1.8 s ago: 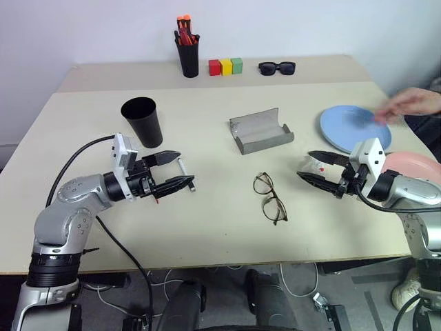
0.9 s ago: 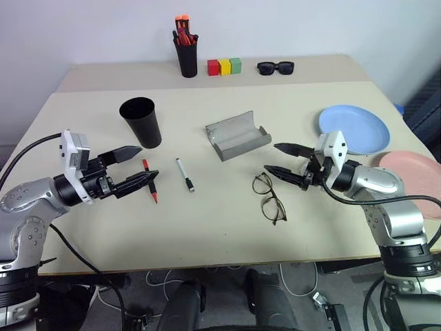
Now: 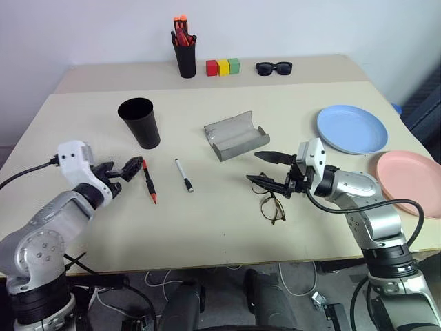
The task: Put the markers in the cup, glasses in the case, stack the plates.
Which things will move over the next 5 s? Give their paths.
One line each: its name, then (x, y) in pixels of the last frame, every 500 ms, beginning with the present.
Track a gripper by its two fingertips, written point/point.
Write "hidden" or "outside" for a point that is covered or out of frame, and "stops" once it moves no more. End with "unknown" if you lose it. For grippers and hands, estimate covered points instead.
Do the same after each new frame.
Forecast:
red and black pen: (150, 181) (150, 181) (150, 182) (148, 184) (157, 156) (137, 80) (121, 61) (134, 95) (149, 120) stops
left gripper: (114, 163)/(142, 159) (131, 176)/(159, 173) (142, 181)/(160, 180) (144, 183)/(150, 183) (154, 157)/(160, 157) (134, 85)/(140, 86) (118, 66)/(124, 67) (119, 79)/(135, 81) (128, 85)/(160, 90) (155, 125)/(183, 128) (169, 165)/(193, 164)
right gripper: (254, 154)/(245, 176) (254, 152)/(245, 174) (256, 151)/(245, 175) (259, 149)/(247, 177) (263, 143)/(249, 170) (263, 139)/(249, 165) (264, 138)/(249, 164) (265, 137)/(250, 163) (266, 138)/(251, 164) (265, 139)/(250, 165) (262, 140)/(247, 165)

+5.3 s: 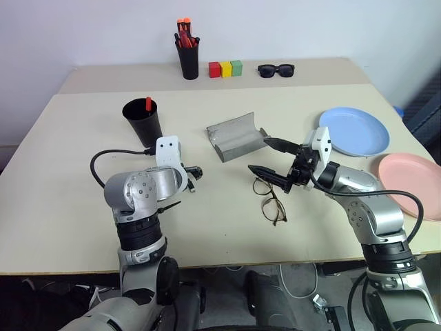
white marker with black cap: (185, 175) (184, 148) (181, 113) (160, 74) (124, 66) (122, 85) hidden (148, 127) stops
gray glasses case: (238, 137) (238, 137) (238, 137) (238, 137) (238, 137) (238, 137) (238, 137) (238, 137) (232, 140) (216, 148) (201, 157)
left gripper: (175, 172)/(199, 172) (177, 146)/(194, 146) (177, 114)/(187, 114) (156, 75)/(163, 75) (121, 65)/(128, 65) (119, 83)/(132, 84) (138, 85)/(167, 90) (212, 122)/(233, 135) (235, 146)/(249, 158) (217, 156)/(224, 164) (197, 168)/(200, 172)
right gripper: (263, 140)/(247, 165) (263, 139)/(248, 165) (264, 138)/(248, 164) (263, 137)/(247, 163) (263, 137)/(247, 163) (263, 138)/(248, 164) (267, 138)/(251, 163) (282, 138)/(263, 163) (288, 137)/(269, 162) (286, 136)/(266, 161) (284, 134)/(265, 161)

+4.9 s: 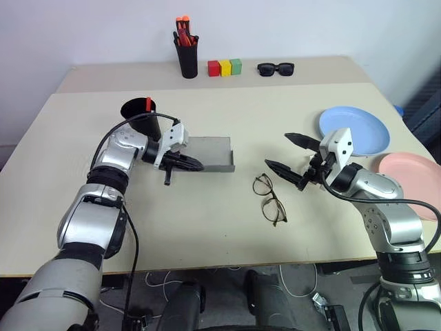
gray glasses case: (204, 154) (199, 160) (196, 164) (198, 164) (198, 164) (198, 164) (198, 164) (198, 164) (197, 164) stops
thin-framed eyeglasses: (269, 199) (269, 199) (269, 199) (269, 199) (269, 199) (270, 198) (270, 197) (271, 196) (242, 168) (194, 145) (190, 156)
left gripper: (202, 165)/(205, 169) (192, 160)/(196, 173) (187, 150)/(192, 174) (188, 161)/(191, 187) (191, 162)/(190, 192) (198, 161)/(197, 192) (198, 159)/(197, 190) (198, 157)/(198, 187) (186, 154)/(190, 183) (165, 152)/(173, 179) (158, 151)/(169, 178)
right gripper: (284, 134)/(265, 160) (285, 140)/(266, 165) (287, 147)/(267, 170) (294, 163)/(272, 182) (294, 160)/(272, 180) (282, 178)/(261, 187) (279, 183)/(266, 189) (275, 188)/(270, 191) (246, 162)/(243, 165) (200, 139)/(196, 143) (195, 151)/(192, 155)

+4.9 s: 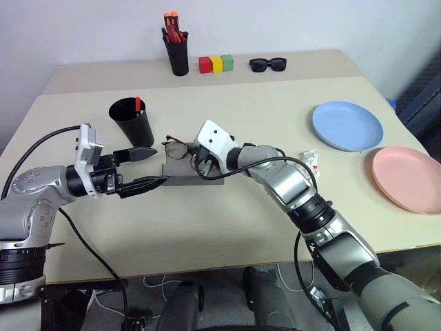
gray glasses case: (194, 164) (194, 164) (194, 164) (195, 164) (198, 164) (198, 164) (198, 164) (198, 164) (198, 165) (198, 168) (197, 173)
thin-framed eyeglasses: (188, 152) (195, 168) (194, 171) (195, 170) (197, 171) (198, 171) (198, 171) (198, 171) (198, 171) (198, 175) (198, 180)
left gripper: (158, 151)/(168, 178) (160, 150)/(170, 178) (161, 151)/(172, 178) (180, 132)/(189, 147) (202, 120)/(206, 124) (203, 136)/(205, 139) (205, 142)/(207, 145) (206, 136)/(209, 139) (207, 149)/(210, 152) (207, 147)/(210, 150) (207, 141)/(210, 143)
right gripper: (194, 148)/(191, 152) (200, 163)/(196, 167) (203, 151)/(189, 168) (237, 134)/(219, 159) (253, 144)/(234, 169) (259, 149)/(239, 174) (258, 148)/(236, 172) (255, 148)/(234, 173) (253, 146)/(231, 170) (252, 144)/(230, 168) (252, 143)/(229, 167)

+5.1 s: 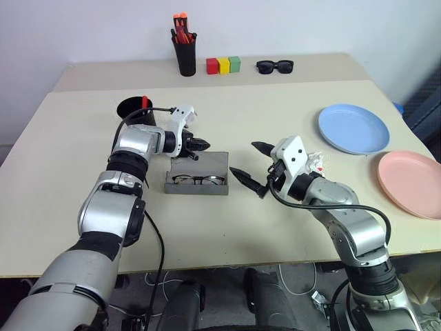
gray glasses case: (197, 173) (196, 179) (196, 179) (196, 179) (195, 180) (194, 189) (194, 197) stops
thin-framed eyeglasses: (198, 180) (197, 185) (197, 185) (197, 185) (197, 186) (196, 190) hidden hidden hidden hidden hidden
pink plate: (416, 183) (416, 183) (416, 183) (416, 183) (416, 183) (416, 183) (416, 183) (416, 183) (415, 183) (413, 172) (401, 134)
left gripper: (208, 143)/(211, 146) (205, 152)/(207, 154) (201, 154)/(204, 156) (196, 137)/(199, 139) (192, 149)/(195, 152) (192, 166)/(195, 169) (195, 166)/(199, 172) (212, 130)/(222, 151) (221, 135)/(227, 162) (219, 132)/(226, 159) (215, 127)/(226, 152)
right gripper: (251, 143)/(229, 167) (250, 142)/(228, 167) (251, 142)/(229, 166) (250, 143)/(228, 167) (247, 143)/(226, 168) (248, 144)/(227, 168) (266, 139)/(242, 162) (344, 129)/(315, 146) (386, 166)/(368, 177) (382, 169)/(378, 174) (369, 133)/(365, 139)

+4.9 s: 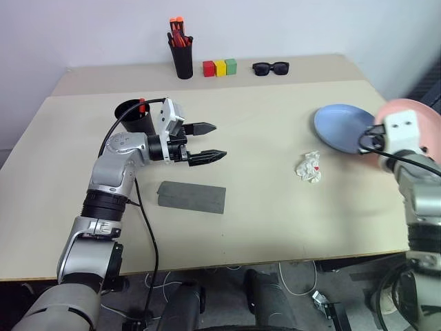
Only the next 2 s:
pink plate: (413, 136) (354, 128) stops
crumpled white tissue: (311, 168) (311, 168) (323, 149) (334, 131) (349, 116)
left gripper: (217, 128)/(227, 153) (206, 123)/(220, 148) (205, 125)/(217, 150) stops
right gripper: (380, 134)/(376, 140) (326, 130)/(322, 134) (331, 126)/(325, 132) (336, 123)/(329, 130) (349, 112)/(343, 120)

